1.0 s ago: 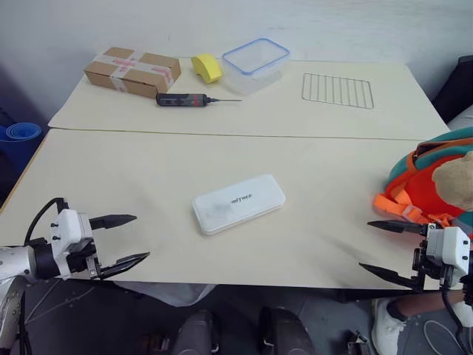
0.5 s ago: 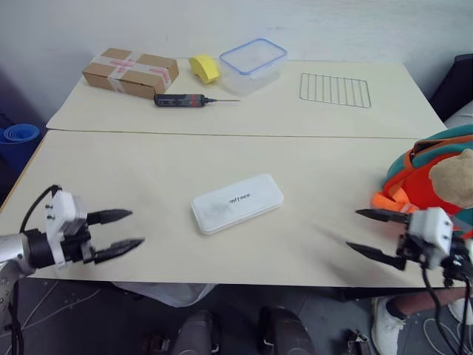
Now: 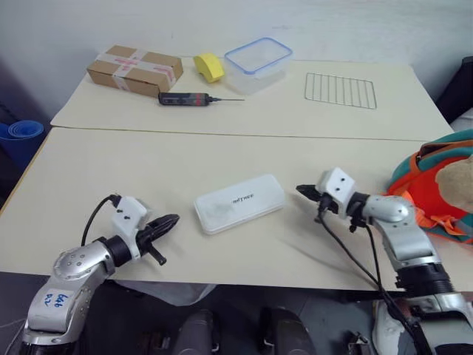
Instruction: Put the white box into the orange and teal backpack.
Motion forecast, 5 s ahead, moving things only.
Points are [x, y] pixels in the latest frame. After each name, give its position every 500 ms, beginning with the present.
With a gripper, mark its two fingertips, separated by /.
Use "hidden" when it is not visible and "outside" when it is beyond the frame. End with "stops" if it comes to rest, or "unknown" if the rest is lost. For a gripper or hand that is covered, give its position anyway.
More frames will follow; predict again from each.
white plastic box: [239, 204] [243, 209] [253, 224] [253, 224] [249, 224] [248, 221] [258, 225] [265, 237] [259, 243] [249, 238] [233, 218]
orange and teal backpack: [446, 186] [446, 186] [446, 186] [446, 186] [446, 186] [446, 186] [446, 186] [446, 186] [446, 186] [445, 183] [425, 183]
tan plush bear keychain: [460, 182] [460, 182] [460, 182] [460, 182] [460, 182] [460, 182] [460, 182] [460, 182] [460, 182] [449, 168] [412, 158]
left gripper: [178, 215]/[180, 217] [196, 214]/[197, 216] [202, 221]/[205, 223] [196, 225]/[205, 220] [224, 225]/[234, 216] [230, 225]/[239, 219] [236, 220]/[242, 221] [240, 228]/[243, 237] [232, 234]/[235, 245] [225, 229]/[227, 239] [210, 212]/[212, 221]
right gripper: [296, 186]/[296, 189] [286, 199]/[286, 202] [302, 225]/[302, 227] [303, 220]/[303, 222] [295, 217]/[295, 219] [317, 221]/[309, 235] outside outside outside outside [415, 192]/[409, 197]

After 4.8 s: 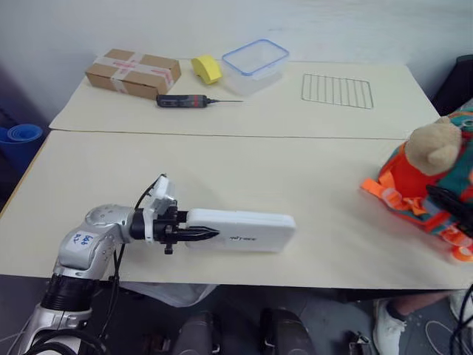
white plastic box: [240, 230] [223, 200] [205, 169] [238, 161] [271, 165] [252, 156] [277, 158] hidden hidden hidden hidden
orange and teal backpack: [442, 179] [399, 188] [357, 197] [345, 200] [353, 200] [354, 200] [351, 196] [352, 193] [350, 190] [348, 186] [346, 185]
tan plush bear keychain: [434, 147] [380, 173] [327, 199] [307, 203] [307, 192] [304, 195] [298, 190] [296, 182] [296, 182] [294, 179] [292, 171]
left gripper: [218, 223]/[220, 232] [197, 196]/[200, 204] [176, 168]/[180, 175] [208, 158]/[212, 168] [240, 162]/[242, 174] [217, 152]/[220, 162] [249, 151]/[250, 162] [313, 163]/[311, 176] [289, 149]/[285, 172] [276, 150]/[273, 189] [276, 155]/[279, 175]
right gripper: [432, 183]/[426, 188] [391, 206]/[385, 212] [350, 228]/[344, 235] [330, 234]/[324, 241] [326, 232]/[320, 238] [323, 232]/[317, 238] [320, 232]/[314, 238] [317, 230]/[311, 235] [313, 224]/[308, 229] [309, 219]/[304, 223] [310, 217]/[304, 221]

